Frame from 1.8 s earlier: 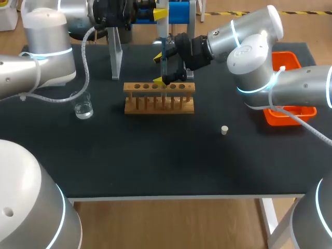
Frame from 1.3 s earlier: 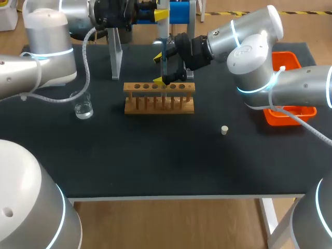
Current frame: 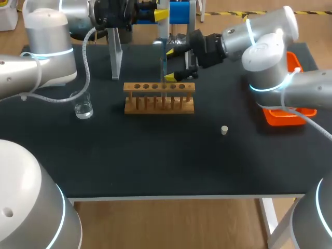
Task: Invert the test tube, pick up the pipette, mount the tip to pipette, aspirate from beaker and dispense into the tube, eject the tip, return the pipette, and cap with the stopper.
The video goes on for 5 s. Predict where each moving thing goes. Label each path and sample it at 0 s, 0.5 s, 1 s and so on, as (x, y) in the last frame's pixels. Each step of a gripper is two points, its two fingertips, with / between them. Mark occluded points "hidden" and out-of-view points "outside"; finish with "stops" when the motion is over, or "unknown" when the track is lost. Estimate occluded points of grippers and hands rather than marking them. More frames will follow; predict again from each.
robot's right gripper: (163, 78)/(163, 59) (180, 69)/(179, 50) (202, 46)/(200, 26) (212, 24)/outside (201, 4)/outside outside outside outside outside outside outside

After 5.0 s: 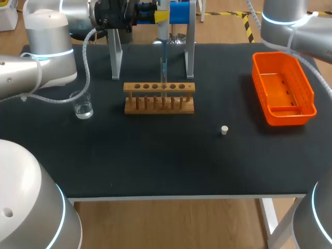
robot's right gripper: outside outside outside outside outside (205, 19)/outside (187, 56)/(184, 37) (174, 69)/(172, 51) (162, 75)/(161, 58) (155, 78)/(155, 60) (151, 82)/(151, 64)

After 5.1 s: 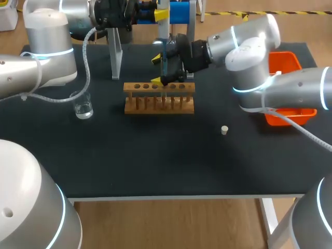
white and blue pipette: (163, 24) (163, 24) (164, 24) (164, 21) (164, 17) (165, 11) (163, 6) (151, 4) (127, 37) (142, 57) (152, 61)
robot's left gripper: (169, 6)/(169, 10) (169, 6)/(169, 10) (169, 6)/(169, 10) (170, 1)/(169, 6) outside/(170, 2) outside outside outside (127, 16)/(127, 22) (148, 40)/(149, 47) (162, 43)/(163, 49)

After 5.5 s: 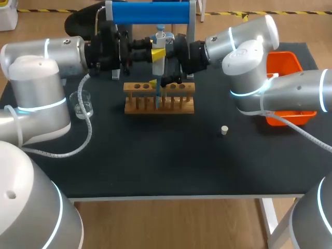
robot's right gripper: (149, 83)/(149, 65) (159, 81)/(159, 63) (177, 80)/(176, 61) (191, 81)/(187, 59) (180, 80)/(175, 60) (165, 73)/(161, 57) (158, 69)/(155, 54) (153, 66)/(151, 55) (150, 65)/(149, 56) (150, 63)/(149, 58) (155, 64)/(153, 59)

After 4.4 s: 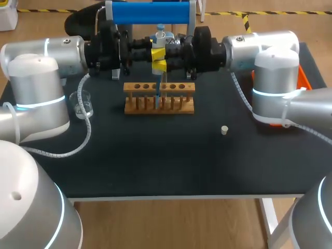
white and blue pipette: (159, 61) (161, 62) (179, 64) (187, 63) (196, 62) (215, 55) (249, 39) (290, 30) (311, 35) (312, 36) (313, 37)
robot's left gripper: (164, 43)/(165, 49) (164, 40)/(166, 53) (163, 36)/(166, 57) stops
robot's right gripper: (150, 64)/(149, 58) (152, 64)/(151, 59) (170, 67)/(168, 62) (191, 64)/(189, 59) (194, 64)/(191, 59) (199, 60)/(197, 55) (242, 43)/(239, 38) (289, 31)/(286, 26) (308, 35)/(305, 30) (310, 38)/(307, 33) (310, 38)/(307, 33)

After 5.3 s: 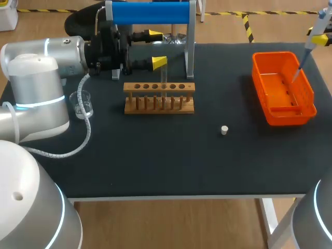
robot's left gripper: (163, 36)/(166, 57) (163, 36)/(166, 57) (169, 32)/(173, 53) (209, 10)/(216, 30) outside/(257, 18) outside/(285, 11) outside/(289, 8) (286, 0)/(286, 1) outside outside (313, 1)/(313, 1)

